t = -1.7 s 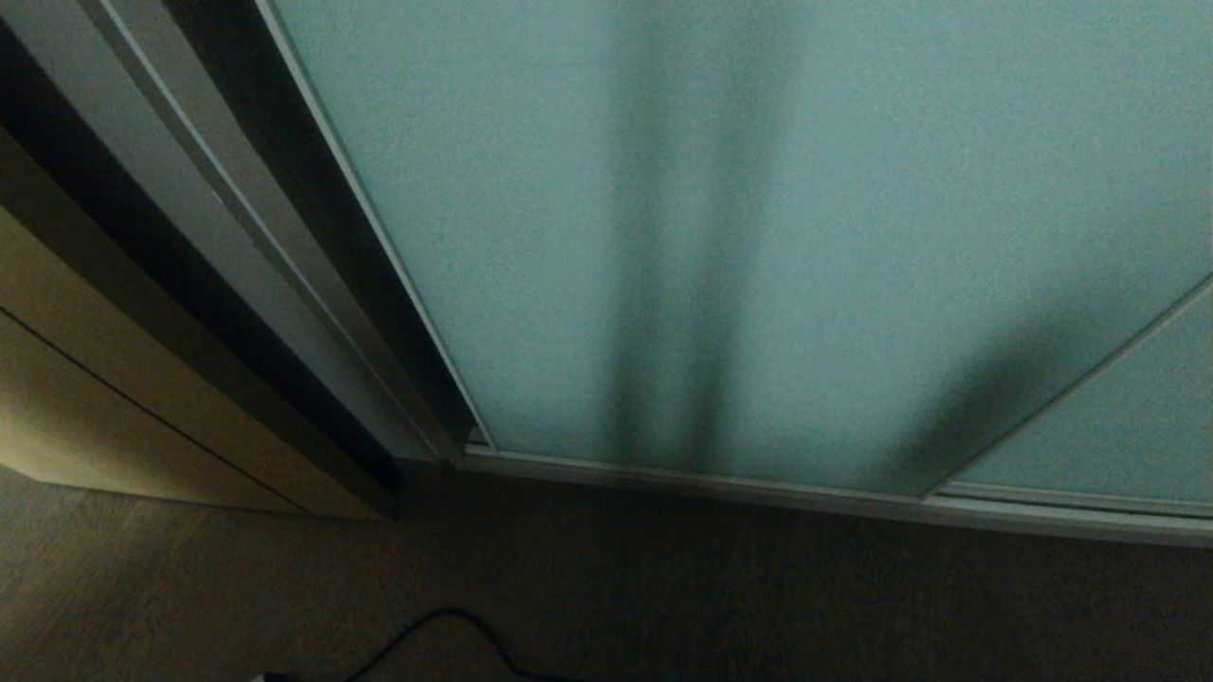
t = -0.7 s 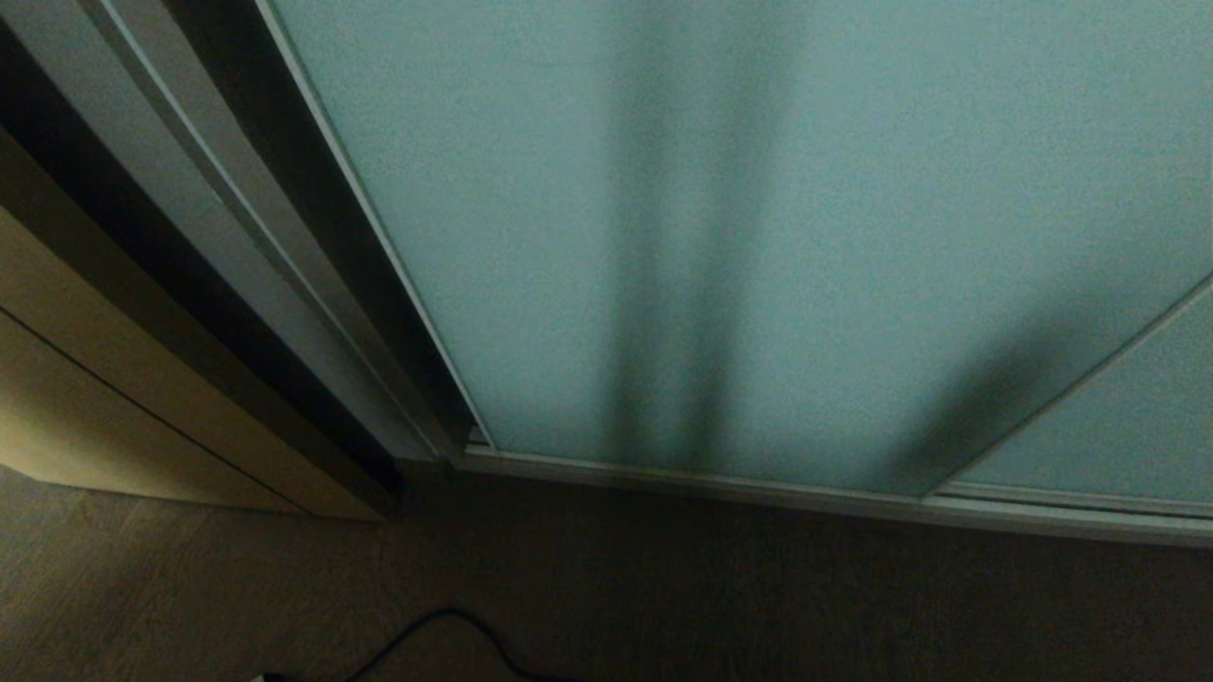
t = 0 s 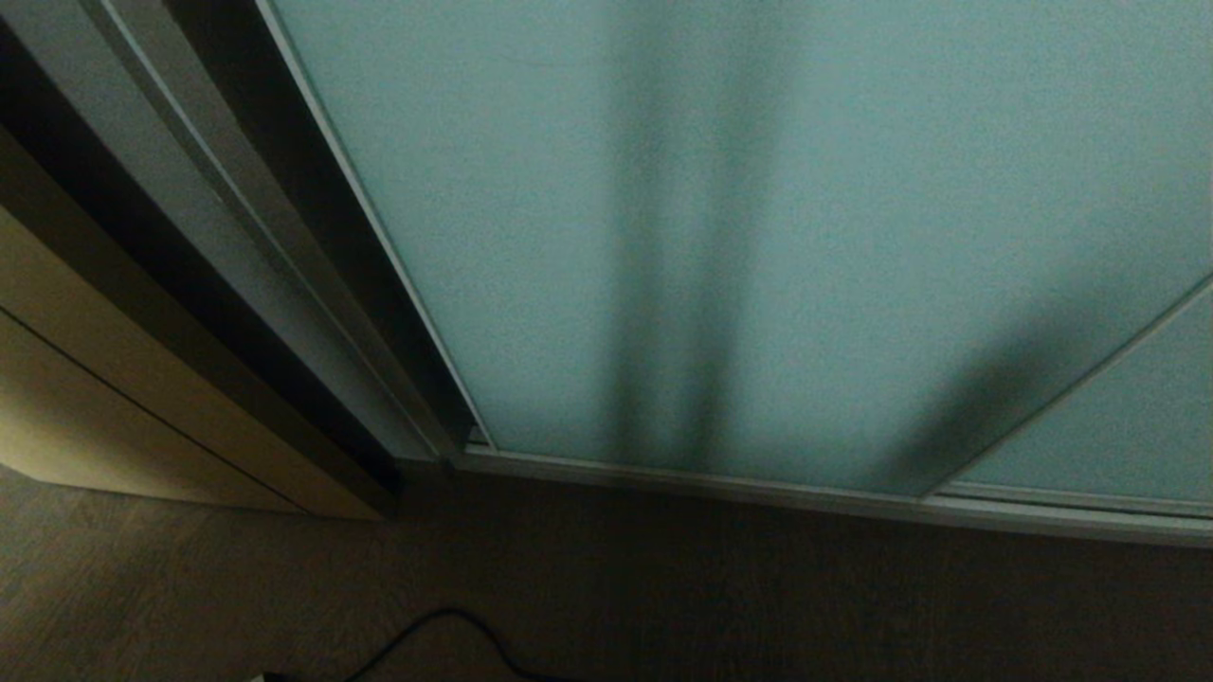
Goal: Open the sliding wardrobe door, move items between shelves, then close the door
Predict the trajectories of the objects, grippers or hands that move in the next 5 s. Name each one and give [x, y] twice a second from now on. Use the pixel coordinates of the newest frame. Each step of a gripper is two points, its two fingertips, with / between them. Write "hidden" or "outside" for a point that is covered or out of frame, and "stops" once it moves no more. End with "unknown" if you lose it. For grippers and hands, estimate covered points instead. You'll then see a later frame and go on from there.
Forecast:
pale blue sliding wardrobe door: [777, 212] [777, 212] [777, 212] [777, 212] [777, 212] [777, 212] [777, 212] [778, 212] [799, 218] [850, 234] [903, 246]

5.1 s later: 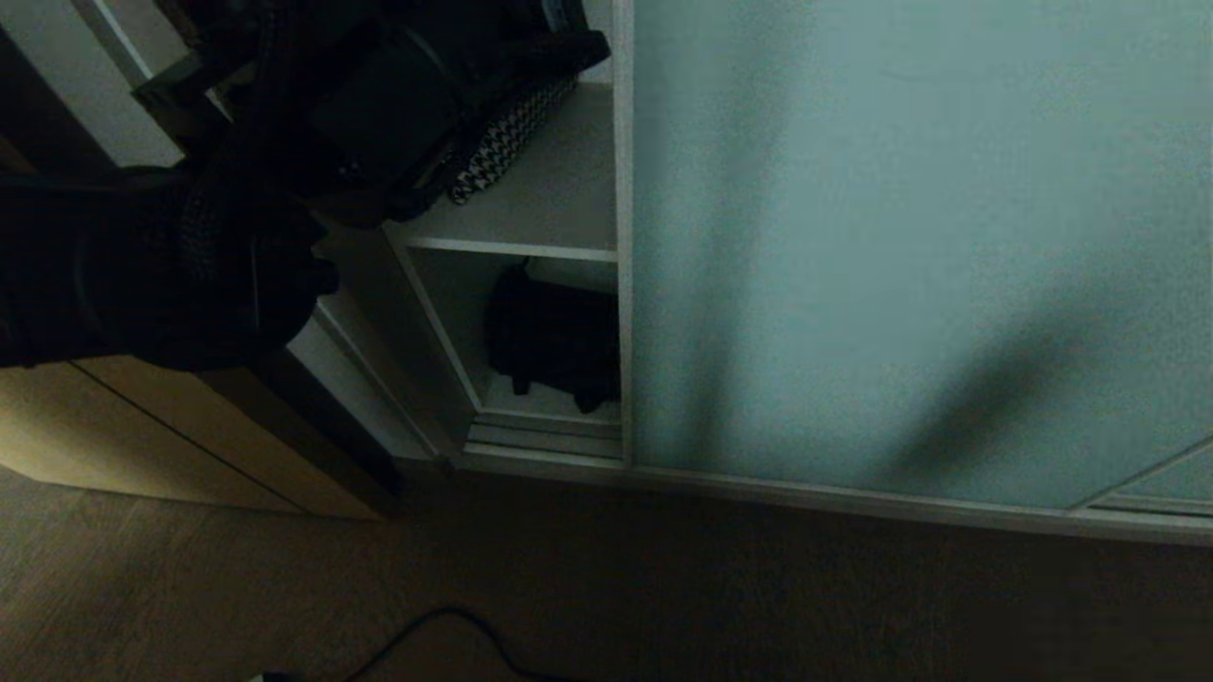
pale blue sliding wardrobe door: [917, 250] [958, 258] [991, 269] [1014, 278] [1035, 289] [1054, 301] [1068, 313] [1078, 325] [1085, 333] [1088, 346] [1088, 352]
black bag with strap: [574, 339] [574, 339] [574, 339] [574, 339] [574, 339] [574, 339] [574, 339] [574, 339] [573, 331] [568, 299] [562, 260]

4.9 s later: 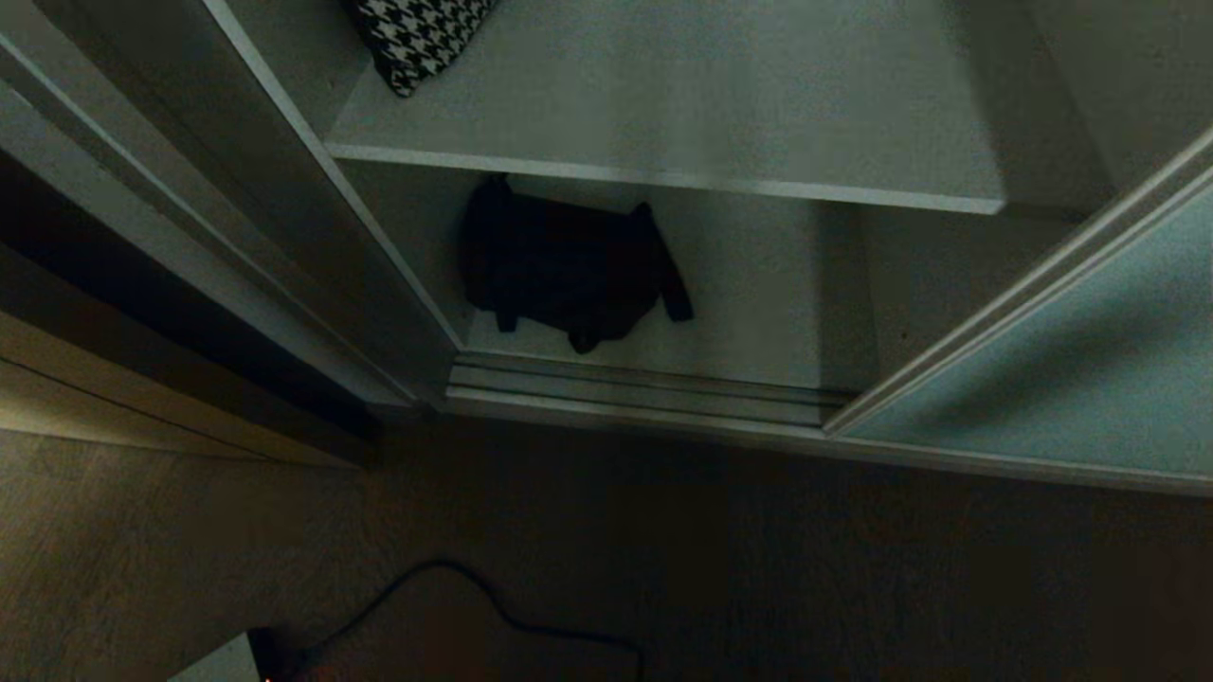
pale blue sliding wardrobe door: [1088, 352] [1092, 349] [1096, 352] [1098, 395] [1099, 440] [1097, 472] stops
black bag with strap: [563, 265] [558, 228] [553, 199] [552, 224] [552, 251] [553, 271] stops
black robot gripper: outside outside outside outside outside outside outside outside outside [411, 627]/[400, 640] [510, 508]/[498, 513]

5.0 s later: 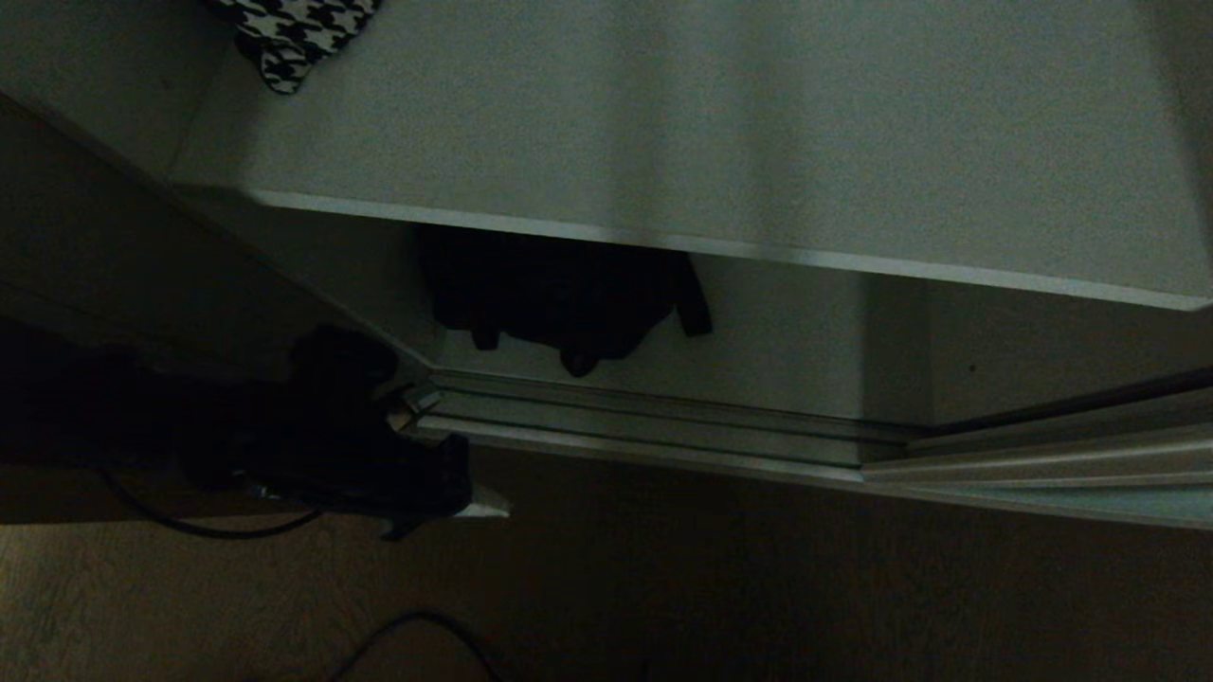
black bag with strap: [553, 271] [553, 271] [553, 271] [553, 271] [553, 270] [556, 268] [559, 265] [565, 260] [577, 274] [580, 294] [578, 297]
black robot gripper: [510, 508]/[498, 513] [550, 420]/[532, 414] [585, 348]/[556, 326] [593, 320]/[541, 291] [584, 291]/[529, 270] [573, 279]/[531, 265] [565, 280]/[540, 271] [576, 274]/[560, 269] [597, 295]/[584, 293] [606, 313]/[595, 316] [606, 314]/[595, 318]

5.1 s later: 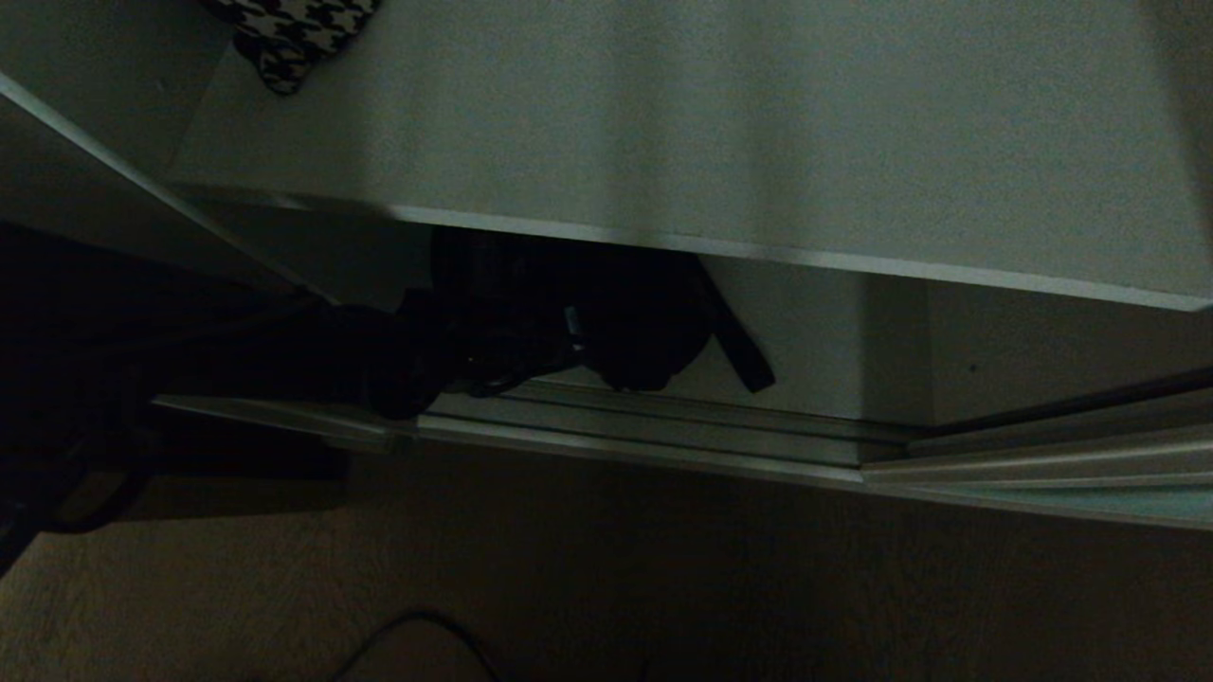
pale blue sliding wardrobe door: [1097, 472] [1097, 408] [1096, 378] [1095, 368] stops
black bag with strap: [578, 297] [578, 301] [571, 292] [550, 321] [472, 312] [402, 293] [383, 290] [356, 283] [338, 313] [339, 340] [339, 343]
black robot gripper: [606, 314]/[595, 318] [608, 316]/[597, 320] [603, 296]/[593, 306] [581, 309]/[571, 325] [488, 318]/[480, 337] [368, 275]/[366, 346] [326, 254]/[326, 343] [262, 225]/[267, 314] [261, 267]/[256, 329] [275, 304]/[260, 347] [277, 307]/[262, 350]

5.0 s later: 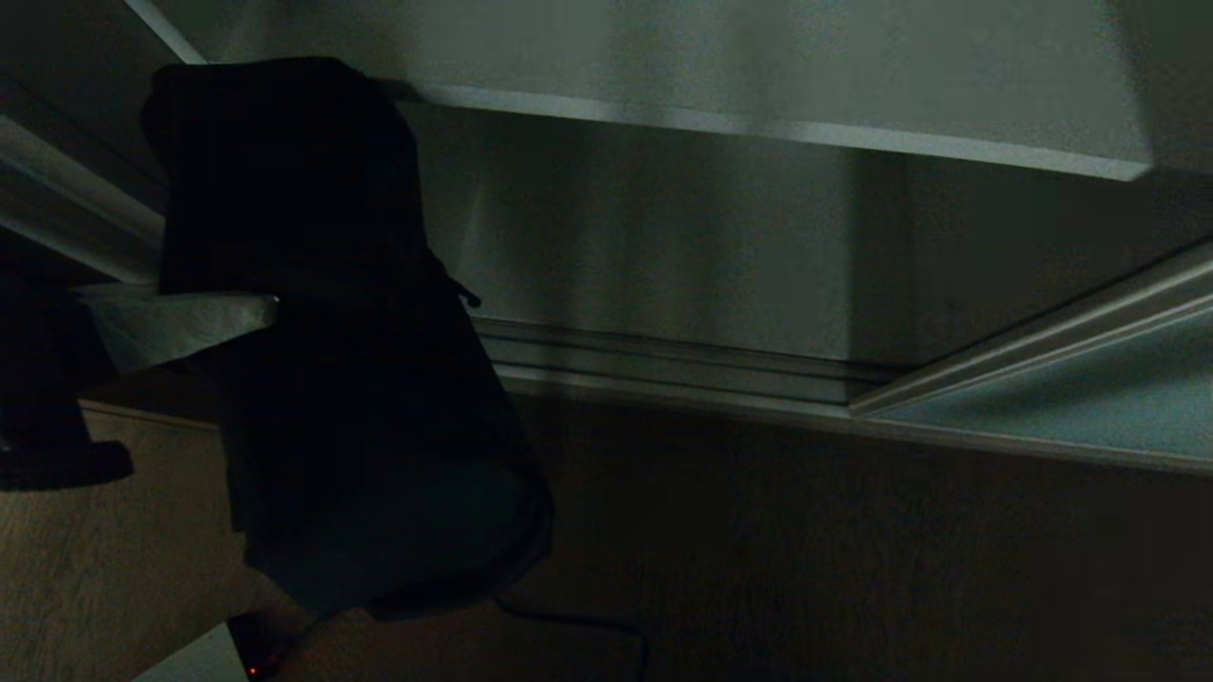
pale blue sliding wardrobe door: [1095, 368] [1092, 371] [1090, 363] [1088, 354] [1087, 345] [1086, 341] [1086, 341] [1086, 341] [1086, 341] [1086, 341] [1090, 440]
black bag with strap: [339, 343] [350, 375] [338, 363] [326, 349] [320, 349] [325, 331] [397, 226] [527, 119] [617, 61] [639, 69] [661, 72]
black robot gripper: [277, 307]/[262, 350] [294, 337]/[278, 379] [277, 300]/[261, 348] [256, 260]/[241, 313] [235, 232]/[222, 289] [229, 188]/[217, 248] outside outside outside outside outside

